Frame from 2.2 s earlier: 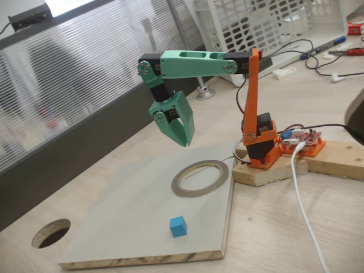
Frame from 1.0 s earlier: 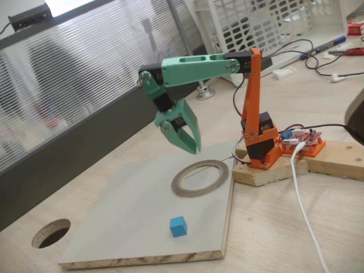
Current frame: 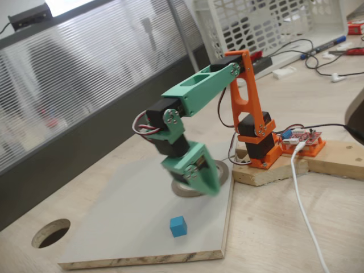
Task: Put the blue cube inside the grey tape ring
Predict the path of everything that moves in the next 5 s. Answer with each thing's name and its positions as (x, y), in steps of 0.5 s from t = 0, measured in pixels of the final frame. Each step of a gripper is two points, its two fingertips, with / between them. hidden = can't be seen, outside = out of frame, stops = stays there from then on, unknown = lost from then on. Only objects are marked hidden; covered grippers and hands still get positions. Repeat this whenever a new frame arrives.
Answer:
gripper: (228, 200)/(225, 198) (183, 221)/(182, 218) (181, 221)/(179, 219) (181, 221)/(179, 219) (190, 210)/(177, 192) (194, 189)/(169, 161) (194, 189)/(169, 161) (196, 194)/(171, 164) (202, 215)/(174, 181) (202, 215)/(174, 181) (204, 217)/(177, 184)

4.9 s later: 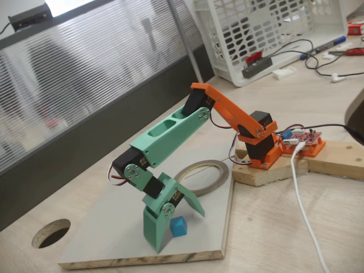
blue cube: (179, 226) (172, 232) (174, 230) (174, 226) (160, 196) (148, 173) (157, 154) (178, 160) (188, 170) (195, 175) (195, 175)
gripper: (203, 215)/(175, 182) (189, 232)/(174, 209) (188, 237)/(183, 229) (185, 236)/(181, 230) (164, 211)/(162, 207) (145, 182)/(147, 178) (154, 161)/(158, 158) (192, 172)/(195, 167) (203, 182)/(206, 177) stops

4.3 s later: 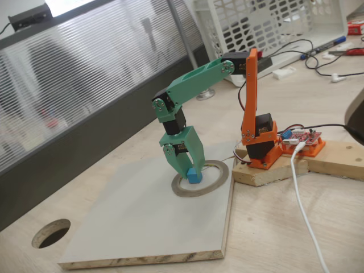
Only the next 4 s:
gripper: (203, 182)/(206, 177) (203, 182)/(206, 177) (208, 182)/(210, 178) (211, 175)/(227, 146) (205, 158)/(225, 124) (200, 145)/(219, 116) (207, 152)/(213, 142) (205, 148)/(205, 148) (203, 145)/(203, 145)

